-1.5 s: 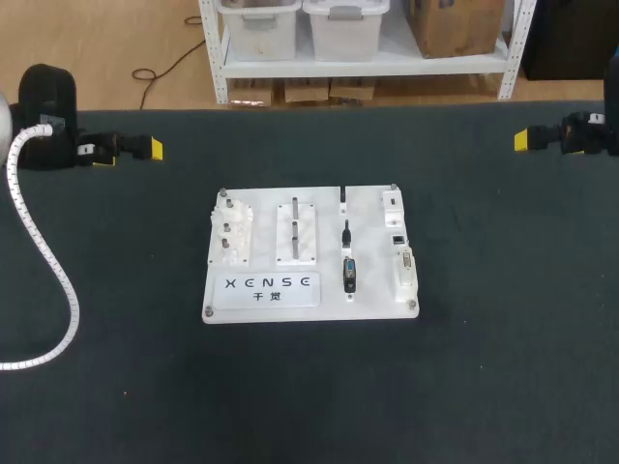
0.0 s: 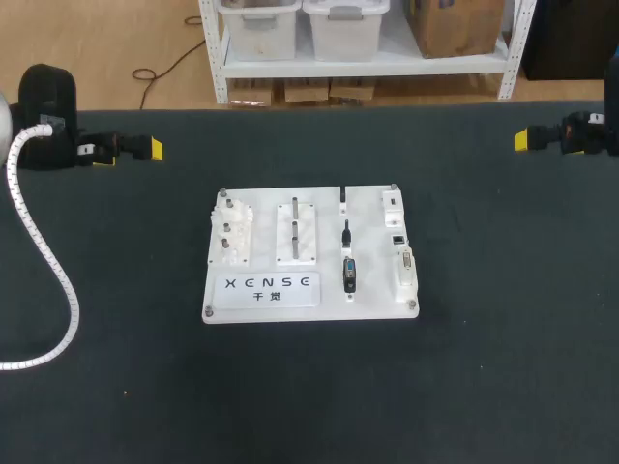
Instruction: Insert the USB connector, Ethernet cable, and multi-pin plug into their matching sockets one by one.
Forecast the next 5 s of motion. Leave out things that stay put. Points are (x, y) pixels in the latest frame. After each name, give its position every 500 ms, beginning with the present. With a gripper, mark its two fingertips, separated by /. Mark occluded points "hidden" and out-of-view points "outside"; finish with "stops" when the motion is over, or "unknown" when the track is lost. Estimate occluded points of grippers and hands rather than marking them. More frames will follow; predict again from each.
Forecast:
robot's left gripper: (113, 160)/(158, 154) (116, 160)/(161, 159) (178, 161)/(209, 184) (198, 176)/(206, 216) (213, 175)/(199, 220) (217, 175)/(198, 216) stops
robot's right gripper: (519, 145)/(563, 148) (519, 145)/(563, 148) (519, 145)/(563, 148) (519, 145)/(563, 148) (519, 145)/(563, 148) (519, 145)/(563, 148) (519, 145)/(563, 148) (519, 145)/(563, 148) (519, 145)/(563, 148) (468, 135)/(514, 134) (358, 156)/(410, 159)

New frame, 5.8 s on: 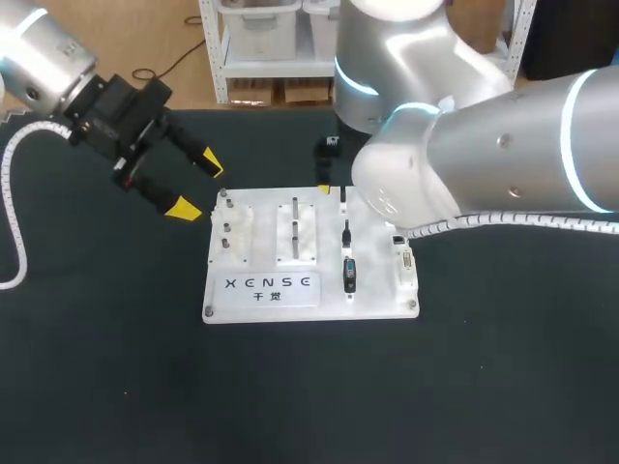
small black USB connector: (342, 194) (342, 194) (342, 194) (342, 194) (341, 193) (352, 189) (374, 185) (390, 184) (394, 191) stops
robot's right gripper: (331, 191)/(385, 189) (333, 192)/(387, 190) (330, 196)/(384, 196) (343, 198)/(366, 198) (339, 197)/(361, 197) (343, 193)/(348, 193) (360, 173)/(365, 173) (394, 186)/(399, 187) (395, 193)/(400, 194) (398, 200)/(403, 200) (394, 200)/(399, 201)

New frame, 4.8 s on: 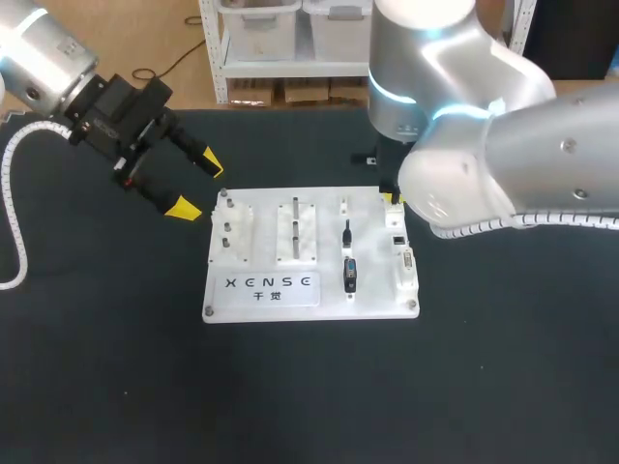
black Ethernet plug: (346, 234) (346, 234) (346, 234) (346, 233) (347, 231) (347, 229) (371, 228) (394, 227) (403, 227) stops
robot's right gripper: (395, 201)/(399, 201) (385, 199)/(406, 199) (346, 207)/(402, 210) (334, 228)/(385, 231) (341, 238)/(363, 238) (345, 234)/(353, 234) (380, 224)/(388, 225) (400, 232)/(409, 232) (400, 231)/(408, 231) (398, 231)/(406, 232) (398, 236)/(406, 236)

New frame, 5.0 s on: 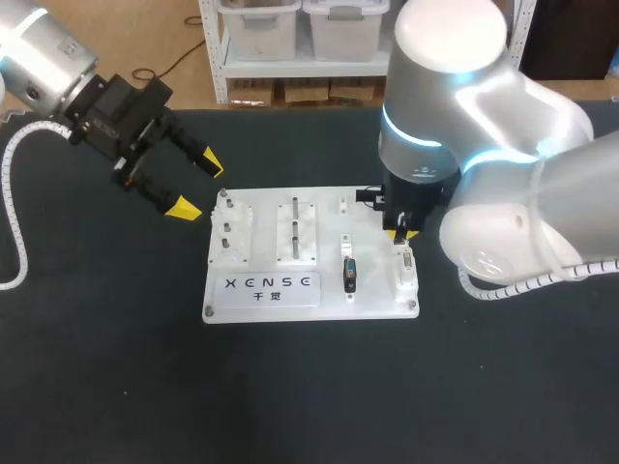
black multi-pin plug: (349, 275) (349, 275) (349, 275) (349, 275) (349, 275) (349, 275) (357, 246) (387, 245) (411, 244) (410, 248) (409, 251)
robot's right gripper: (398, 236)/(406, 236) (392, 232)/(405, 233) (347, 225)/(403, 224) (328, 258)/(388, 256) (327, 277)/(379, 274) (347, 276)/(357, 276) (352, 248)/(363, 248) (400, 238)/(412, 238) (406, 245)/(418, 245) (405, 248)/(416, 248) (405, 251)/(416, 251)

